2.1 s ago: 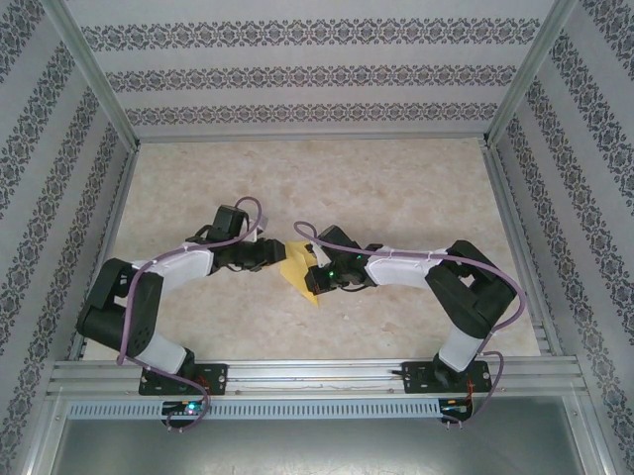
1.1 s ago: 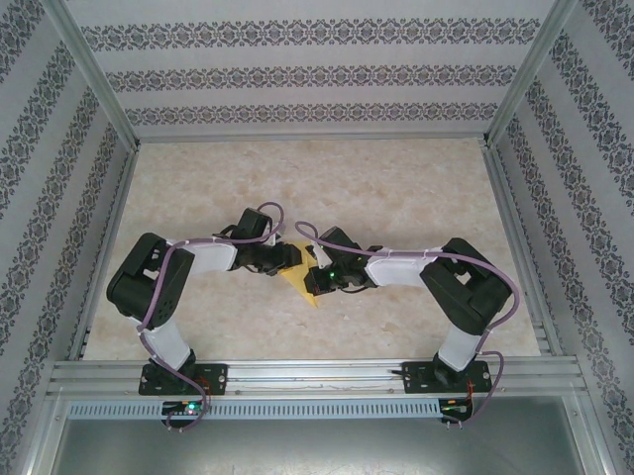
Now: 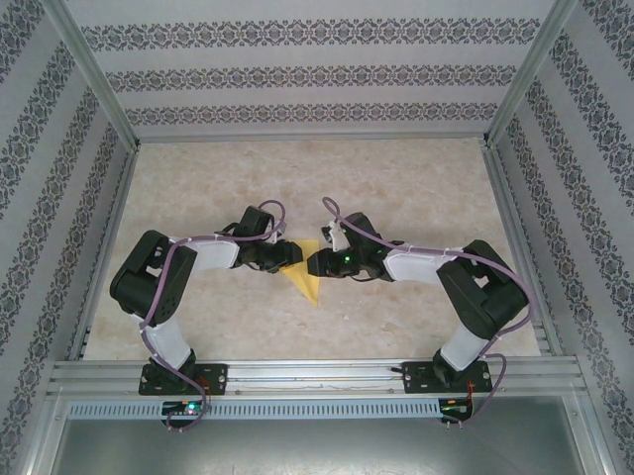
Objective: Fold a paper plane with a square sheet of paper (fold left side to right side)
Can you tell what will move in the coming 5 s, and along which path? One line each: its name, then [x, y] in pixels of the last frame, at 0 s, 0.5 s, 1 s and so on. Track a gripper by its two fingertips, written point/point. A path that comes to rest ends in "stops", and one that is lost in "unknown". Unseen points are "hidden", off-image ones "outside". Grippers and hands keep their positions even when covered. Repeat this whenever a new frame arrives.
robot's right gripper: [307, 269]/[314, 270] [304, 271]/[311, 272] [299, 279]/[309, 279] [300, 278]/[306, 278] [302, 280]/[303, 280] [302, 279]/[303, 279] [299, 279]/[303, 279] [307, 267]/[315, 268] [301, 268]/[308, 270] [306, 271]/[306, 271] [312, 273]/[312, 273]

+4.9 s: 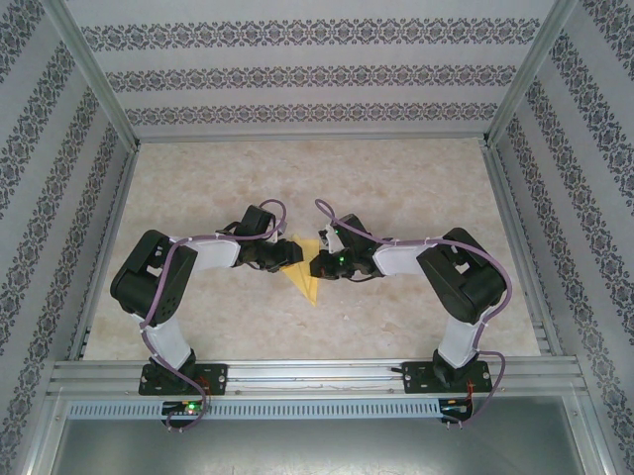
robot's left gripper: [292, 264]/[302, 260] [292, 264]/[302, 260] [292, 264]/[302, 260] [292, 264]/[302, 260] [289, 260]/[300, 255] [299, 255]/[300, 255] [305, 260]/[305, 260] stops
robot's right gripper: [310, 273]/[310, 273] [315, 273]/[315, 273] [315, 272]/[315, 272] [316, 272]/[316, 272] [312, 271]/[312, 271] [313, 270]/[313, 270] [312, 270]/[312, 270] [313, 270]/[313, 270] [312, 265]/[316, 266] [315, 266]/[315, 266] [303, 289]/[303, 289]

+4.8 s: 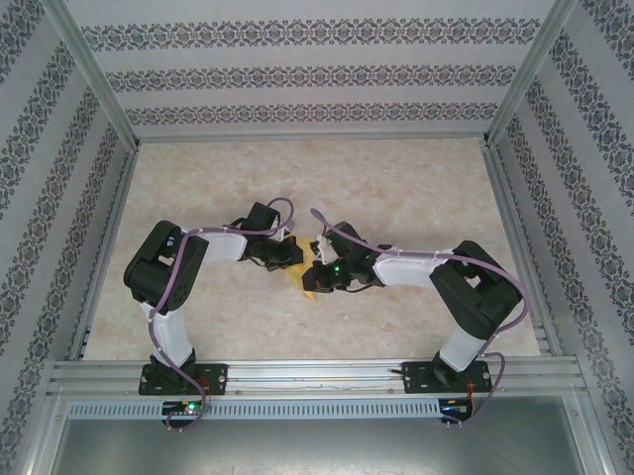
robot's right gripper: [303, 287]/[303, 287] [304, 291]/[304, 291] [306, 294]/[306, 294] [308, 295]/[308, 295] [307, 297]/[307, 297] [308, 301]/[308, 301] [319, 288]/[319, 288] [306, 279]/[306, 279] [309, 282]/[309, 282] stops

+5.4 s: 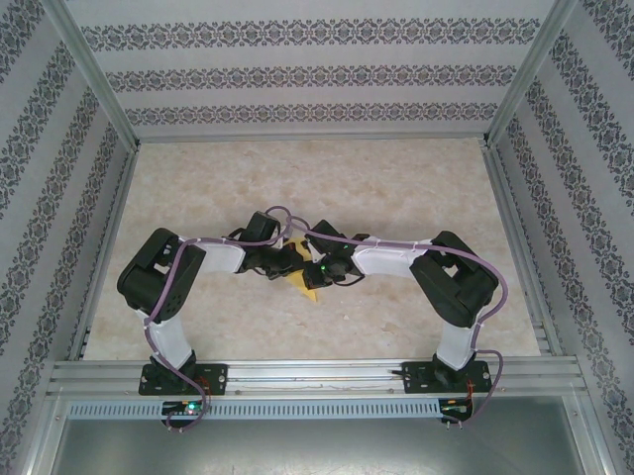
robot's left gripper: [304, 267]/[304, 267] [300, 261]/[300, 261] [286, 243]/[286, 243] [279, 231]/[279, 231] [280, 232]/[280, 232] [299, 259]/[299, 259] stops

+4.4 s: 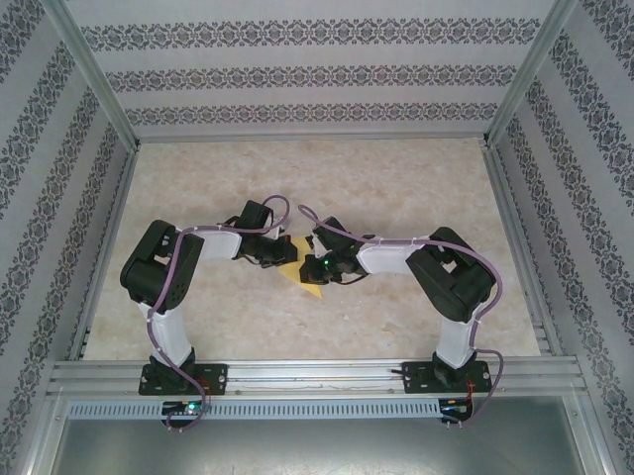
yellow folded paper: [298, 261] [298, 261] [297, 260] [297, 260] [297, 260] [297, 260] [298, 258] [299, 252] [319, 196] [302, 196] [295, 198]
robot's left gripper: [297, 260]/[297, 260] [297, 260]/[297, 260] [297, 260]/[297, 260] [297, 259]/[297, 259] [297, 259]/[298, 259] [287, 233]/[296, 232] [253, 228]/[266, 226] [245, 220]/[261, 219] [272, 201]/[280, 205] [291, 201]/[296, 204] [297, 200]/[299, 201]
robot's right gripper: [303, 279]/[303, 279] [304, 282]/[304, 282] [311, 289]/[311, 289] [318, 295]/[318, 295] [331, 301]/[331, 301] [321, 271]/[334, 270] [304, 269]/[313, 267] [312, 253]/[312, 253] [331, 212]/[331, 212] [316, 215]/[316, 215] [308, 216]/[308, 216]

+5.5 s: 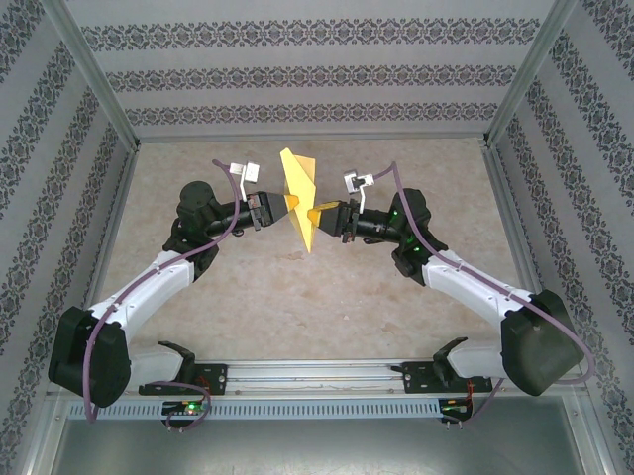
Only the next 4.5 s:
yellow folded paper: [300, 196] [300, 196] [299, 195] [306, 200] [314, 205] [325, 221] [329, 240] [333, 248] stops
robot's left gripper: [297, 199]/[298, 200] [297, 198]/[297, 199] [297, 197]/[297, 197] [298, 199]/[298, 199] [282, 203]/[290, 206] [222, 200]/[242, 201] [204, 208]/[229, 206] [208, 210]/[235, 209] [215, 212]/[244, 211] [241, 219]/[264, 217]
robot's right gripper: [309, 214]/[310, 212] [326, 216]/[334, 210] [305, 220]/[313, 215] [306, 212]/[308, 211] [311, 215]/[311, 215] [338, 231]/[338, 231] [339, 247]/[339, 247] [330, 262]/[334, 258] [322, 255]/[344, 244] [342, 239]/[376, 237]

